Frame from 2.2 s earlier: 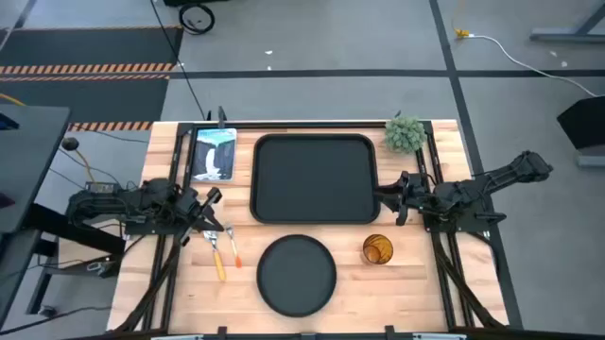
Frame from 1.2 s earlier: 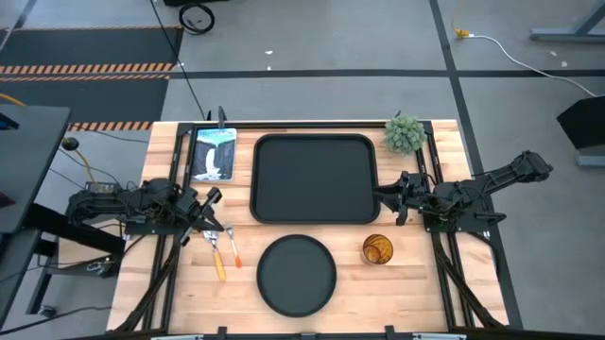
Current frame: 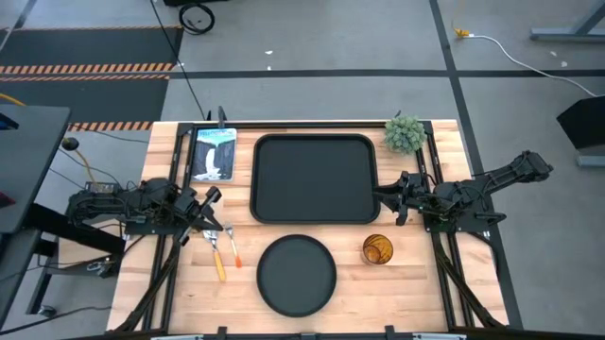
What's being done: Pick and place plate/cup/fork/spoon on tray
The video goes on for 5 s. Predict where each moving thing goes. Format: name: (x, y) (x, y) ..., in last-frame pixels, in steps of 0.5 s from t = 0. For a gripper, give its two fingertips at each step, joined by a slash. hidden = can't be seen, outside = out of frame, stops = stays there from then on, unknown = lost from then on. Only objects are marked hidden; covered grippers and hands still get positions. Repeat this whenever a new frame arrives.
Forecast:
amber cup: (377, 249) (377, 249) (377, 249) (377, 249) (377, 249) (377, 249) (377, 249) (377, 249) (377, 249) (377, 249) (370, 231)
robot's left gripper: (223, 229)/(222, 230) (224, 224)/(224, 224) (218, 216)/(218, 217) (218, 215)/(218, 215) (225, 196)/(225, 197) (229, 183)/(229, 189) (230, 177)/(230, 182) stops
robot's right gripper: (372, 193)/(373, 188) (372, 193)/(373, 188) (372, 193)/(373, 188) (373, 184)/(374, 180) (371, 211)/(371, 205) (369, 223)/(368, 214) (361, 234)/(360, 220) (374, 242)/(373, 230) (377, 242)/(375, 231) (372, 240)/(371, 236) (370, 236)/(370, 235)

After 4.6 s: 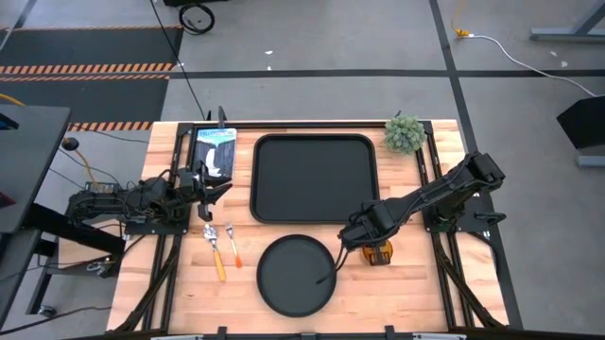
amber cup: (377, 249) (369, 227) (362, 199) (361, 157) (359, 144) stops
robot's left gripper: (232, 179)/(232, 184) (232, 179)/(232, 184) (232, 179)/(232, 184) (232, 179)/(232, 184) (232, 179)/(232, 184) (232, 179)/(232, 184) (232, 179)/(232, 184) (232, 179)/(232, 184) (232, 179)/(232, 184) (231, 179)/(231, 184) (236, 198)/(235, 202)
robot's right gripper: (372, 239)/(371, 237) (368, 232)/(368, 231) (359, 187)/(359, 186) (366, 145)/(366, 145) (361, 133)/(361, 133) (365, 131)/(367, 128) (366, 126)/(369, 120) (353, 134)/(357, 127) (320, 161)/(322, 154) (312, 195)/(313, 187) (316, 226)/(317, 218)

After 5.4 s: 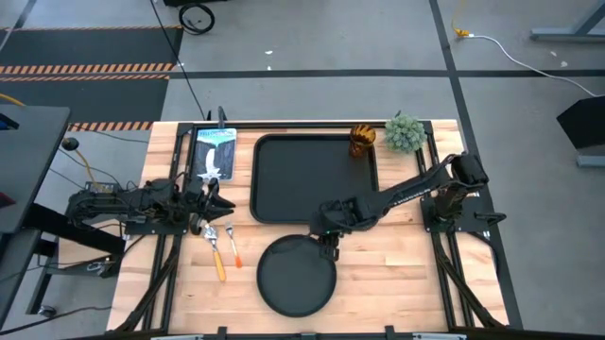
round black plate: (297, 275) (297, 275) (297, 275) (298, 276) (300, 278) (303, 281) (308, 280) (315, 249) (321, 206) (327, 186) (330, 186)
robot's right gripper: (318, 241)/(320, 233) (322, 250)/(324, 242) (335, 249)/(337, 241) (327, 253)/(330, 247) (325, 252)/(329, 246) (326, 254)/(328, 251) (325, 250)/(325, 250) (329, 221)/(329, 221) (323, 168)/(323, 168) (321, 153)/(321, 153) (321, 156)/(320, 153)

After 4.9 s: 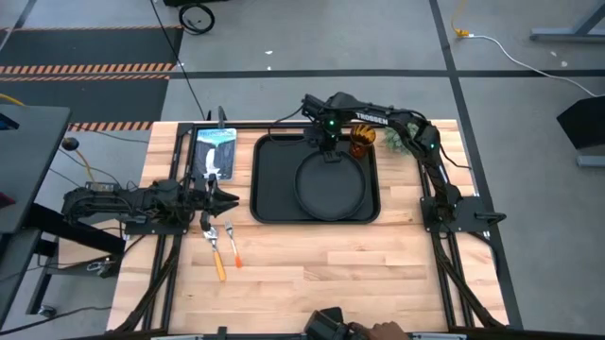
orange-handled fork: (233, 246) (233, 246) (233, 246) (233, 246) (233, 246) (233, 246) (233, 246) (231, 241) (251, 220) (272, 200) (284, 188)
robot's left gripper: (239, 199)/(239, 204) (240, 204)/(240, 209) (240, 209)/(242, 213) (236, 218)/(241, 220) (227, 230)/(233, 231) (226, 239)/(232, 239) (230, 242)/(232, 241) (230, 231)/(231, 231) (256, 186)/(256, 186) (281, 181)/(281, 181) (283, 185)/(284, 185)
robot's right gripper: (321, 155)/(321, 154) (321, 154)/(321, 147) (294, 150)/(294, 143) (295, 162)/(296, 154) (308, 174)/(309, 166) (309, 177)/(309, 169) (308, 180)/(308, 172) (309, 184)/(308, 175) (307, 193)/(306, 184) stops

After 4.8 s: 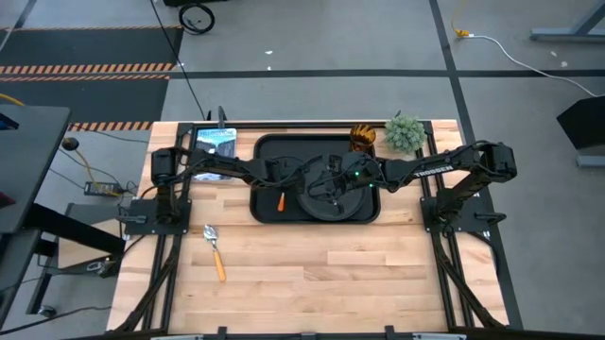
yellow-handled spoon: (216, 252) (216, 252) (216, 252) (216, 252) (216, 252) (218, 251) hidden hidden (233, 245) stops
robot's left gripper: (284, 185)/(285, 185) (280, 184)/(285, 185) (264, 200)/(270, 201) (226, 238)/(232, 239) (216, 260)/(223, 259) (218, 261)/(223, 260) (219, 256)/(221, 256) (224, 253)/(226, 253) (228, 240)/(236, 239) (232, 238)/(239, 239) (235, 243)/(238, 243)

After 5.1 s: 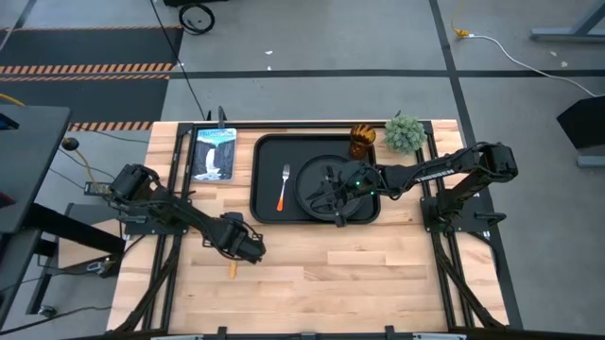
yellow-handled spoon: (234, 249) (233, 238) (259, 196) (267, 183) stops
robot's left gripper: (236, 243)/(237, 243) (231, 229)/(233, 229) (260, 188)/(262, 188) (268, 175)/(269, 175) (268, 176)/(269, 176) (267, 175)/(272, 175) (275, 167)/(279, 169) (305, 184)/(305, 189) (278, 158)/(278, 164) (251, 155)/(251, 160) (227, 158)/(228, 163)
robot's right gripper: (309, 209)/(307, 200) (308, 208)/(306, 200) (307, 208)/(305, 199) (307, 208)/(305, 199) (307, 208)/(306, 199) (308, 208)/(306, 200) (317, 207)/(315, 199) (336, 201)/(335, 193) (354, 185)/(354, 178) (362, 184)/(362, 177) (368, 178)/(368, 172)

